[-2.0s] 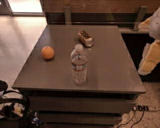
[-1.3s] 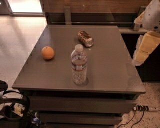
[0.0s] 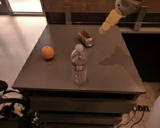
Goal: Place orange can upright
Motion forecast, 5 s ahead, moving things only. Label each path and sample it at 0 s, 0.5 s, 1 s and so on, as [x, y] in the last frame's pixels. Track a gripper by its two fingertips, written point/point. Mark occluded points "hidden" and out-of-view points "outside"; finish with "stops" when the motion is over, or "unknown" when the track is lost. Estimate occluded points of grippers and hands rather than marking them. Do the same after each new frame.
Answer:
robot gripper: [101, 32]/[118, 18] [94, 28]/[115, 17] [90, 27]/[112, 18] [85, 27]/[108, 18] [78, 30]/[102, 21] [75, 34]/[99, 24] [73, 38]/[96, 27] [74, 40]/[94, 31] [80, 42]/[93, 36] [82, 41]/[91, 35] [82, 41]/[91, 35]

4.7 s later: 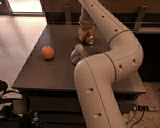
orange can: [86, 37] [86, 37] [88, 33] [95, 27] [99, 21] [100, 14] [100, 11] [98, 11] [95, 15] [91, 20] [89, 22]
robot gripper: [82, 41]/[91, 35] [82, 41]/[90, 35] [83, 37]/[92, 32] [89, 30]/[99, 25] [93, 24]/[101, 18] [95, 18]/[101, 12] [95, 15]/[99, 9] [93, 15]/[97, 8] [89, 19]/[94, 12] [86, 24]/[90, 16] [83, 26]/[88, 18]

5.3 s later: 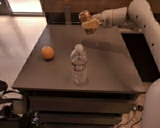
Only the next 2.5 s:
orange can: [88, 22] [87, 28] [89, 37] [89, 39] stops
robot gripper: [82, 26]/[87, 18] [83, 32]/[87, 25] [84, 40]/[90, 34] [85, 42]/[90, 36] stops

